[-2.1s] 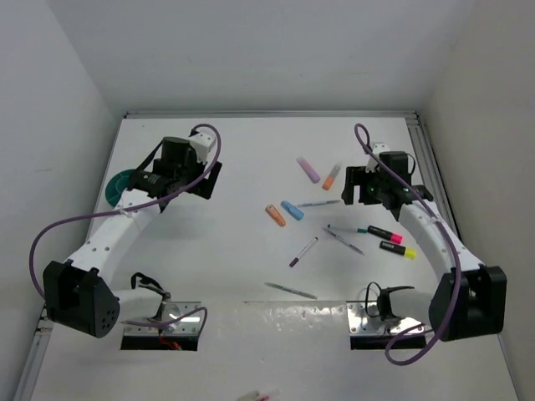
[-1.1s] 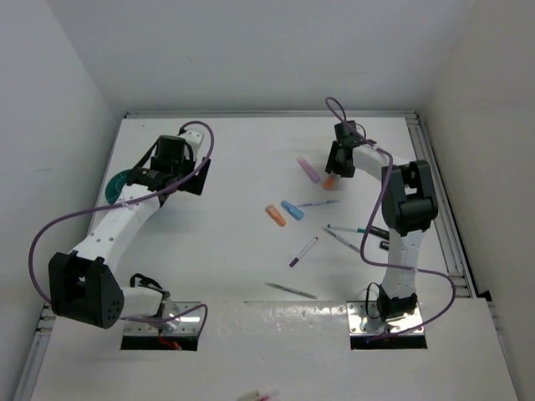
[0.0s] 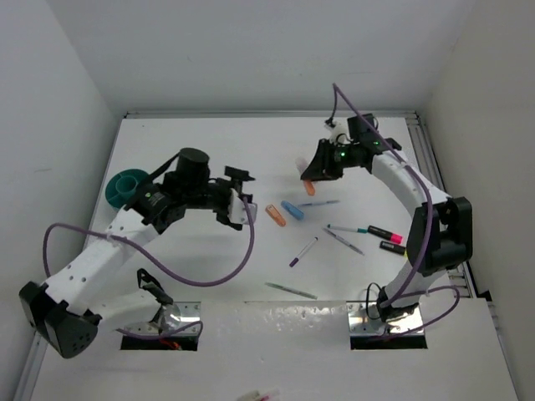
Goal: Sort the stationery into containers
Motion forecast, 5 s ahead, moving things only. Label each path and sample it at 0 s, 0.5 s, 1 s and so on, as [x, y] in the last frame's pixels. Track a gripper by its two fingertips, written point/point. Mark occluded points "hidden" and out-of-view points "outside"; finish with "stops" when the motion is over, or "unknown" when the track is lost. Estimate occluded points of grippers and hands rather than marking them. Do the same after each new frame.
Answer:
orange highlighter with clear cap: [305, 177] [288, 216] hidden hidden hidden hidden hidden [146, 171] [139, 177] [140, 184] [147, 185]
robot's left gripper: [255, 181]/[251, 210] [295, 230]/[279, 250] [297, 229]/[281, 248] [295, 230]/[288, 238] [294, 229]/[291, 234] [266, 192]/[267, 198] [160, 139]/[167, 141] [139, 150]/[145, 151] [133, 160]/[139, 161] [131, 166]/[146, 168] [137, 144]/[156, 150]
robot's right gripper: [303, 177]/[307, 179] [285, 215]/[288, 217] [281, 222]/[284, 224] [281, 223]/[285, 225] [282, 224]/[286, 226] [299, 164]/[314, 177] [332, 157]/[344, 174] [334, 167]/[345, 181] [334, 171]/[345, 182] [322, 176]/[334, 179] [319, 166]/[329, 164]

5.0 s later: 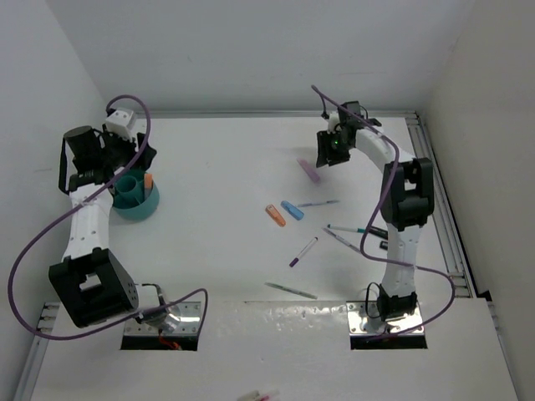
lilac highlighter: [308, 170] [308, 170] [305, 171] [301, 174] [283, 212] hidden hidden [186, 160] [170, 167] [140, 179] [143, 180]
robot's left gripper: [137, 144]/[156, 150] [149, 146]/[167, 155] [153, 147]/[170, 157] [227, 160]/[228, 181] [283, 215]/[275, 231] [289, 220]/[280, 236] [290, 223]/[287, 228] [237, 163]/[241, 168] [161, 148]/[167, 149] [140, 156]/[145, 157] [146, 158]/[151, 160]
robot's right gripper: [319, 166]/[329, 164] [304, 168]/[318, 163] [304, 165]/[307, 163] [295, 168]/[298, 168] [273, 203]/[276, 204] [265, 212]/[268, 213] [264, 212]/[272, 214] [306, 169]/[320, 179] [309, 177]/[326, 183] [311, 181]/[328, 187] [313, 182]/[330, 188]

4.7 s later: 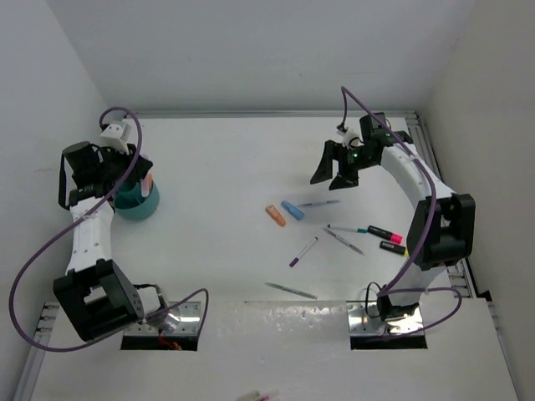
blue pen: [318, 203] [318, 203] [318, 203] [318, 203] [318, 203] [318, 203] [318, 203] [320, 200] [326, 180] [268, 158] [249, 176]
robot's left gripper: [146, 161]/[151, 162] [146, 159]/[151, 160] [143, 157]/[148, 159] [137, 154]/[148, 157] [134, 138]/[146, 144] [149, 154]/[161, 162] [164, 159]/[174, 170] [168, 159]/[178, 170] [177, 146]/[187, 155] [211, 145]/[221, 149] [224, 147]/[233, 150]
robot's right gripper: [312, 182]/[329, 188] [313, 182]/[329, 189] [313, 184]/[329, 191] [314, 185]/[330, 190] [308, 196]/[320, 193] [313, 198]/[322, 190] [324, 203]/[330, 193] [328, 205]/[331, 200] [336, 191]/[337, 190] [275, 167]/[276, 166] [253, 191]/[254, 190]

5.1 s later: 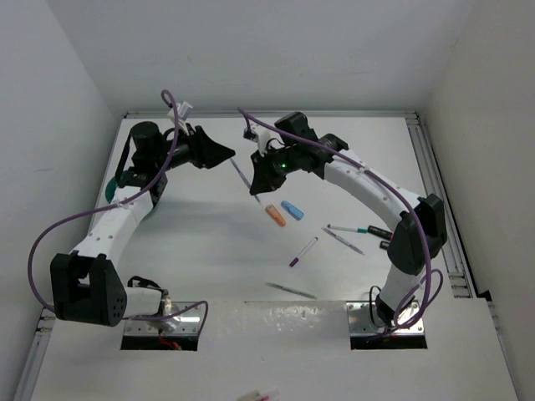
blue pen: [245, 180] [234, 178] [128, 158] [113, 170] [124, 183] [126, 186] [126, 186] [126, 186] [126, 186] [126, 186] hidden
green pen: [291, 291] [291, 291] [291, 291] [291, 291] [291, 291] [291, 291] [291, 291] [291, 291] [292, 288] [262, 254] [242, 186]
robot's left gripper: [227, 148]/[235, 151] [233, 153]/[233, 154] [118, 133]/[120, 133] [103, 146]/[105, 146] [110, 155]/[121, 154] [120, 134]/[139, 139] [122, 138]/[142, 144] [119, 140]/[141, 146] [120, 141]/[141, 147] [133, 140]/[152, 147] [203, 156]/[211, 164]
robot's right gripper: [251, 191]/[252, 190] [244, 191]/[248, 187] [266, 204]/[281, 189] [274, 209]/[290, 194] [296, 214]/[306, 203] [301, 247]/[304, 241] [290, 286]/[292, 279] [288, 289]/[290, 281] [294, 292]/[296, 286] [273, 270]/[274, 269] [241, 188]/[241, 187]

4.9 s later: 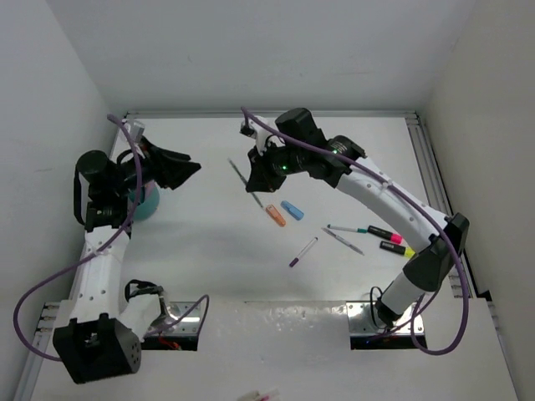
green pen: [246, 184] [234, 190] [227, 190] [167, 160] [123, 153] [118, 168] [126, 176] stops
grey-purple pen: [344, 241] [344, 241] [344, 241] [344, 241] [344, 241] [344, 241] [344, 241] [344, 241] [344, 241] [344, 241] [331, 230]
robot's left gripper: [190, 156]/[199, 164] [213, 158]/[219, 163] [220, 164]/[220, 164] [166, 122]/[167, 122] [114, 126]/[116, 126] [111, 139]/[112, 139] [113, 150]/[130, 150] [118, 135]/[139, 139] [123, 134]/[145, 138] [129, 132]/[151, 136] [128, 132]/[150, 135]
robot's right gripper: [247, 188]/[248, 187] [237, 194]/[238, 193] [229, 196]/[230, 195] [253, 182]/[271, 169] [294, 201]/[314, 190] [309, 199]/[330, 190] [325, 205]/[337, 199] [339, 219]/[344, 216] [347, 243]/[353, 238] [347, 248]/[352, 243] [339, 253]/[340, 252]

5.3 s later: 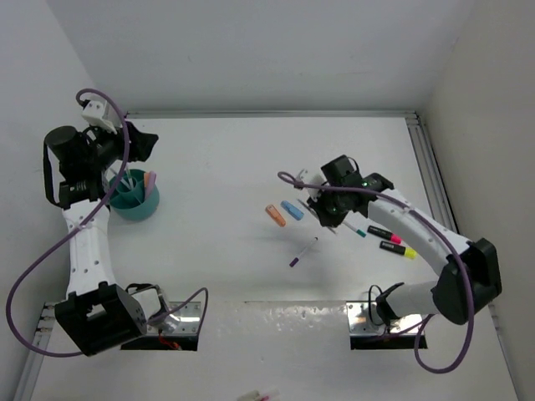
grey-purple pen: [317, 216] [270, 177] [245, 173] [223, 174] [143, 156] [115, 164] [122, 176] [127, 181] stops
robot's left gripper: [137, 130]/[157, 135] [220, 149]/[229, 157] [229, 150]/[235, 155] [230, 153]/[230, 153] [135, 130]/[136, 131] [105, 143]/[107, 143] [117, 159]/[120, 159] [119, 161]/[134, 161] [153, 135]/[168, 148] [169, 148]/[183, 162] [174, 160]/[188, 172]
robot's right gripper: [322, 223]/[323, 222] [269, 169]/[270, 168] [249, 183]/[250, 182] [239, 193]/[250, 180] [281, 187]/[298, 176] [285, 200]/[302, 188] [290, 201]/[306, 190] [304, 207]/[316, 197] [310, 242]/[310, 231] [308, 249]/[306, 239] [301, 242]/[301, 240]

